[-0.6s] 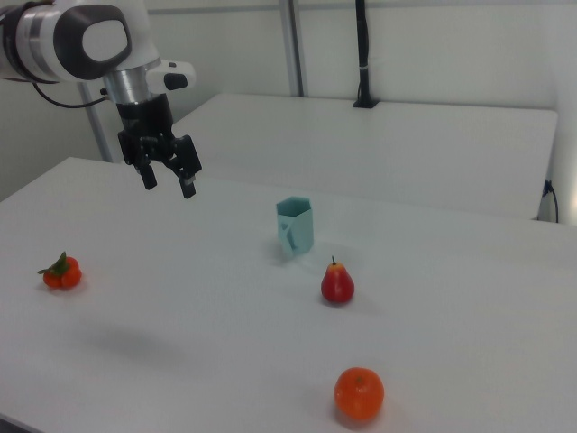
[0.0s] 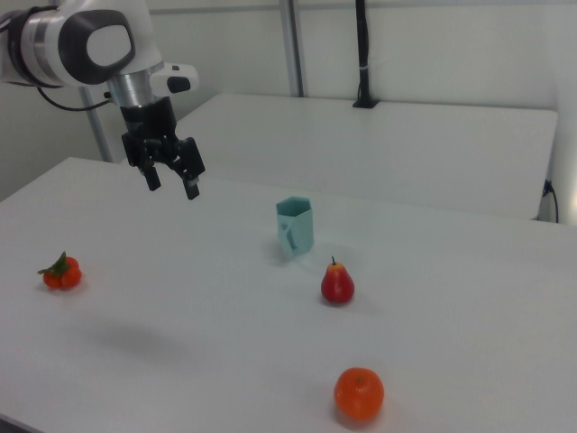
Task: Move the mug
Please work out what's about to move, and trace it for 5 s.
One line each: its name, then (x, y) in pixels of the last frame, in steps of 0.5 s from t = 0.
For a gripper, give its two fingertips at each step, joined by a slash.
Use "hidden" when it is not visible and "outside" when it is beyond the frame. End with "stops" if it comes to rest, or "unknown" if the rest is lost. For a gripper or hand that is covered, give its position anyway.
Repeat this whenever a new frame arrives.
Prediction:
light teal mug: (295, 226) (295, 226) (295, 226) (295, 226) (295, 226) (291, 216) (287, 204) (265, 212) (221, 244) (203, 260) (201, 267)
gripper: (194, 198)/(158, 190) (237, 198)/(201, 191) (273, 221)/(238, 214) (295, 240)/(261, 234) (303, 245)/(274, 240) (295, 243)/(286, 242) (294, 231)/(285, 230) (256, 217)/(247, 215) (202, 257)/(193, 255) (193, 282)/(185, 279) (195, 294)/(171, 286)

